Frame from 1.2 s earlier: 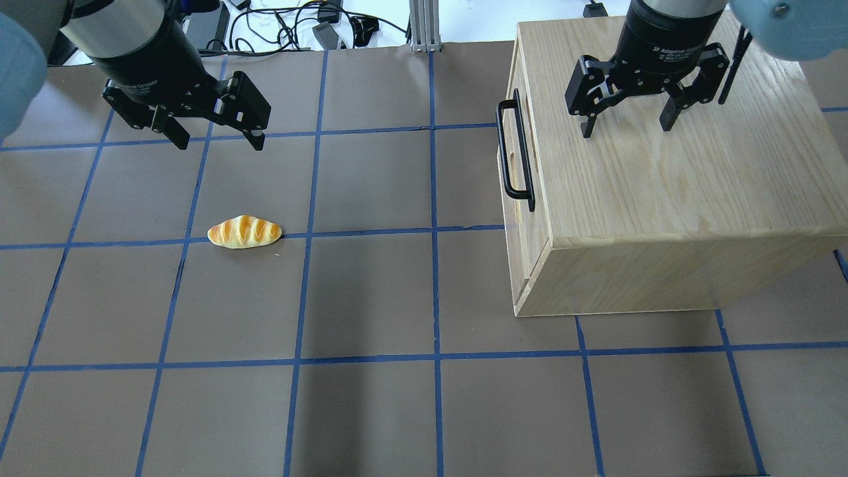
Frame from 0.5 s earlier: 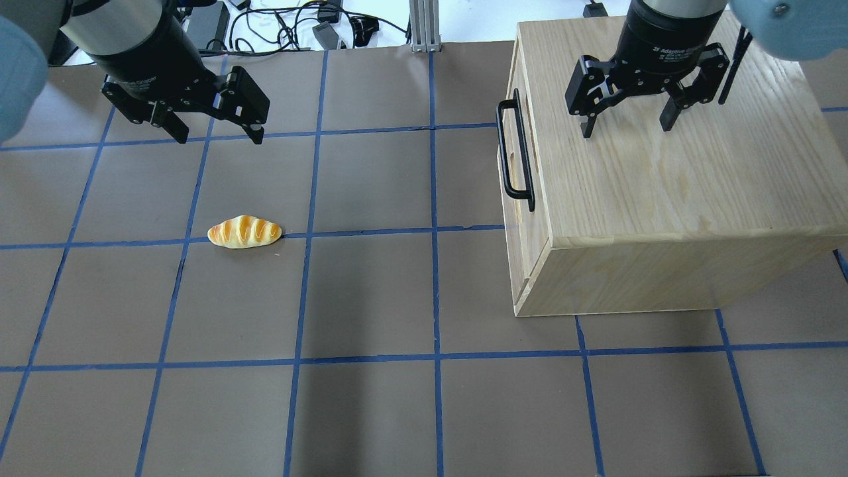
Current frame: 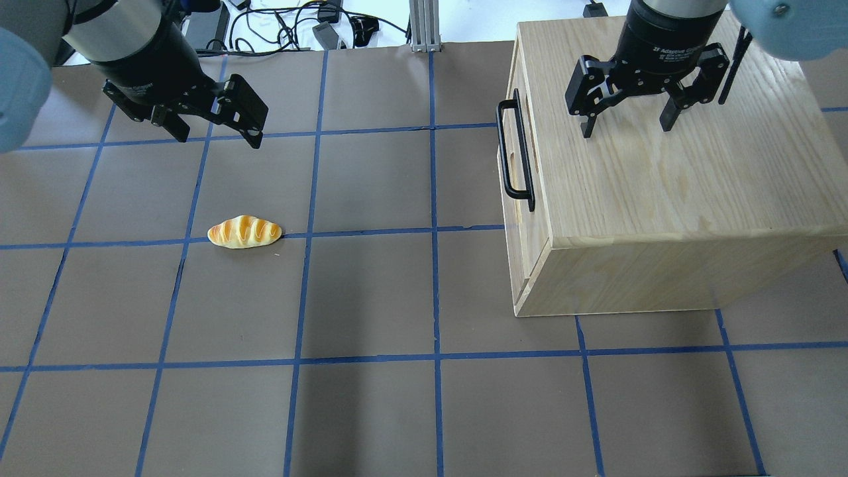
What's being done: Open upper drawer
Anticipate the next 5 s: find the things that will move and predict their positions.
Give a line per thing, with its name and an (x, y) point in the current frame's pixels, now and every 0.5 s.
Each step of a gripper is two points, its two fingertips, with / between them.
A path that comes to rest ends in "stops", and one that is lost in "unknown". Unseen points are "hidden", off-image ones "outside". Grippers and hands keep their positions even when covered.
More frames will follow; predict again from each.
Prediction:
wooden drawer with black handle: (652, 151) (652, 151) (652, 151) (652, 151) (652, 151) (652, 151) (652, 151) (652, 151) (650, 151) (637, 151) (619, 152)
robot's left gripper: (190, 136)/(257, 141) (193, 146)/(259, 149) (230, 142)/(293, 130) (349, 135)/(402, 112) (420, 146)/(471, 120) (453, 159)/(505, 134) (456, 163)/(508, 138) (458, 166)/(510, 144) (455, 165)/(507, 145) (441, 162)/(493, 147) (424, 152)/(475, 137)

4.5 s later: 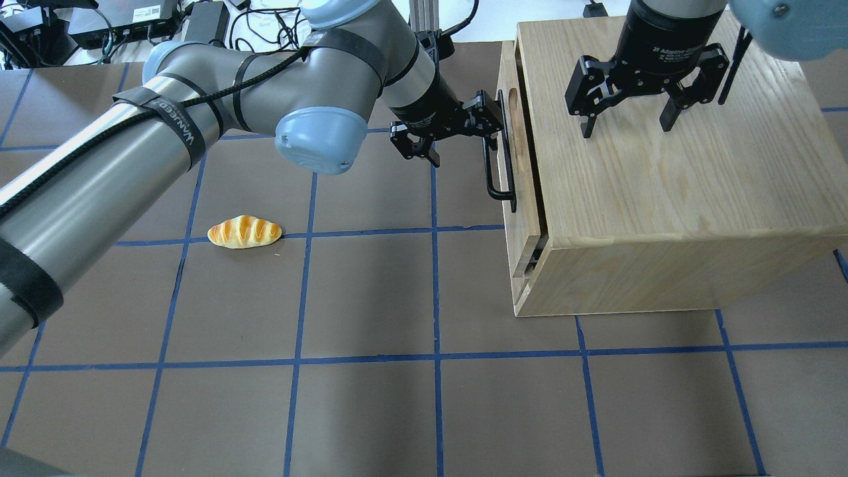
wooden drawer with black handle: (636, 151) (618, 152) (594, 153) (570, 154) (534, 155) (518, 155) (497, 156) stops
robot's left gripper: (441, 162)/(493, 147) (423, 152)/(474, 136) (403, 144)/(453, 128) (380, 141)/(428, 124) (350, 141)/(397, 122) (335, 141)/(382, 121) (314, 143)/(361, 120) (262, 147)/(317, 130) (176, 120)/(246, 116) (170, 121)/(245, 118) (173, 127)/(248, 126)

